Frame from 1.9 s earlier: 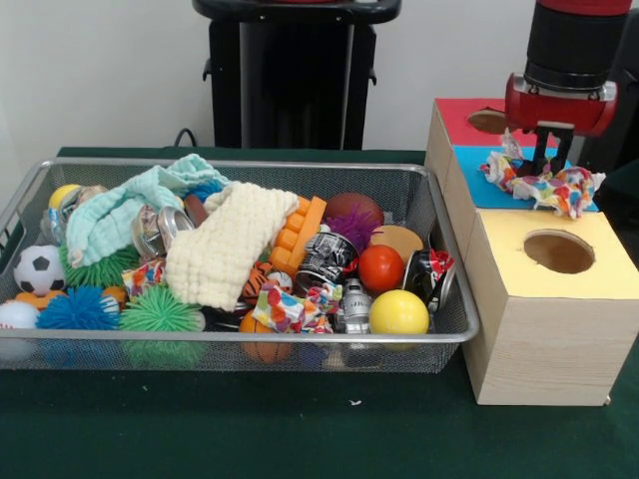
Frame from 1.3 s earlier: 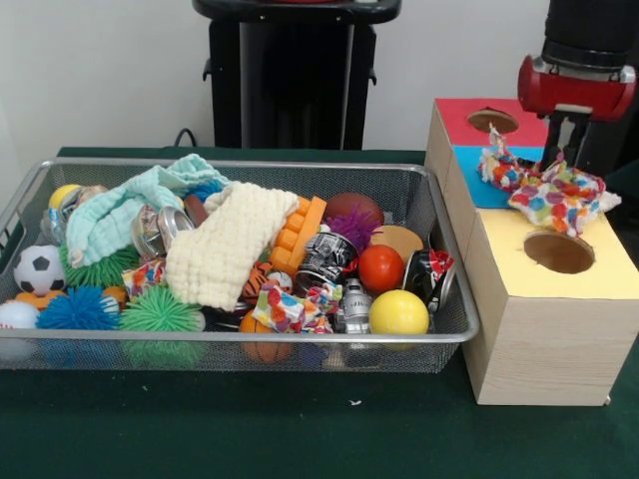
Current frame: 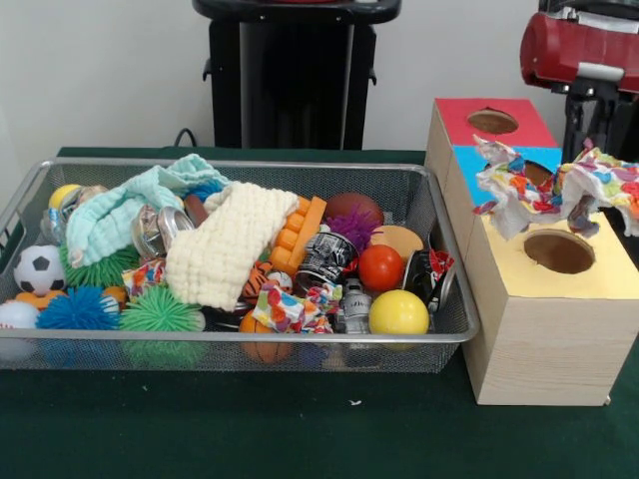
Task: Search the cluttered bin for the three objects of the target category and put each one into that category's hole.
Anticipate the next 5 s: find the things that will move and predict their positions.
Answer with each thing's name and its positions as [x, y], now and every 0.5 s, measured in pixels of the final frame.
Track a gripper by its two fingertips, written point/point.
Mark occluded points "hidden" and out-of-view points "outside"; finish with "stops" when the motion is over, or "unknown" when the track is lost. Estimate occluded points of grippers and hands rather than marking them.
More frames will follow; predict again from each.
crumpled colorful polka-dot paper: [563, 190] [531, 216] [513, 177] [552, 167] [569, 173] [569, 217] [572, 228] [572, 231] [572, 231] [574, 236] [574, 236]
gripper: [578, 169]/[578, 169] [536, 196]/[536, 196] [511, 156]/[511, 156] [552, 141]/[552, 141] [570, 146]/[570, 146] [574, 193]/[574, 193] [563, 213]/[563, 213] [561, 214]/[561, 214] [560, 214]/[560, 214] [575, 219]/[533, 216] [573, 222]/[532, 219]

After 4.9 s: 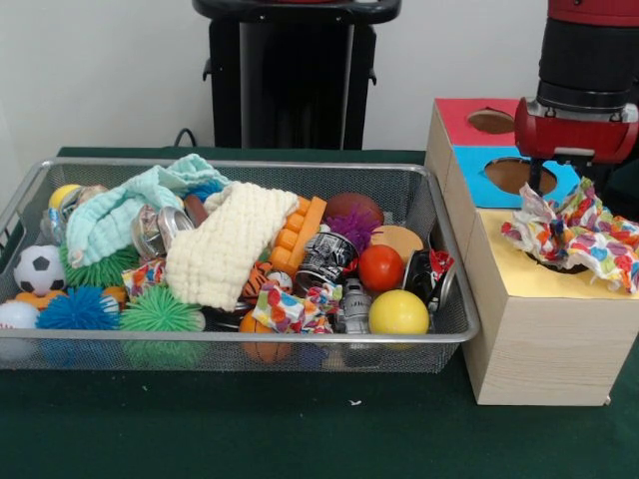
gripper: [572, 222]/[531, 219] [571, 208]/[530, 205] [562, 178]/[523, 174] [569, 158]/[528, 154] [609, 100]/[565, 97] outside/[603, 35] outside outside [622, 36]/[622, 36] [587, 54]/[587, 54] [580, 75]/[580, 75]

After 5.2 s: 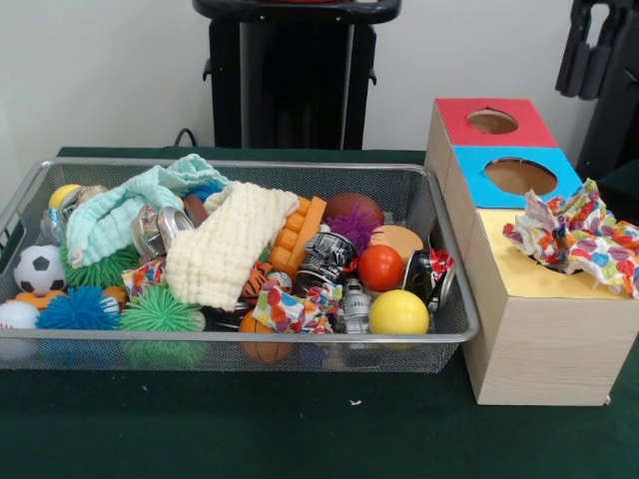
gripper: [570, 89]/[570, 89] [538, 133]/[538, 133] [537, 143]/[537, 143] [572, 134]/[572, 134] [613, 117]/[613, 117] [594, 130]/[594, 130] [568, 155]/[568, 155] [573, 159]/[573, 159] [586, 158]/[586, 158] [595, 174]/[595, 174] [610, 188]/[610, 188]

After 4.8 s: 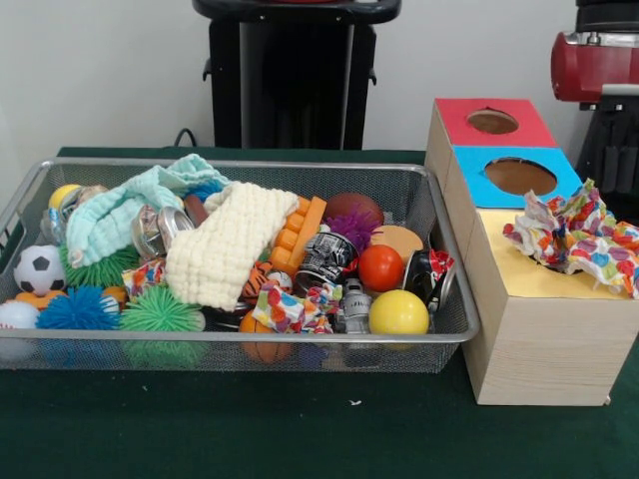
gripper: [605, 185]/[605, 185] [609, 191]/[609, 191] [590, 205]/[590, 205] [575, 211]/[575, 211] [558, 215]/[558, 215] [550, 207]/[550, 207] [552, 210]/[552, 210] [568, 223]/[568, 223] [568, 227]/[568, 227] [562, 232]/[562, 232] [544, 250]/[544, 250]

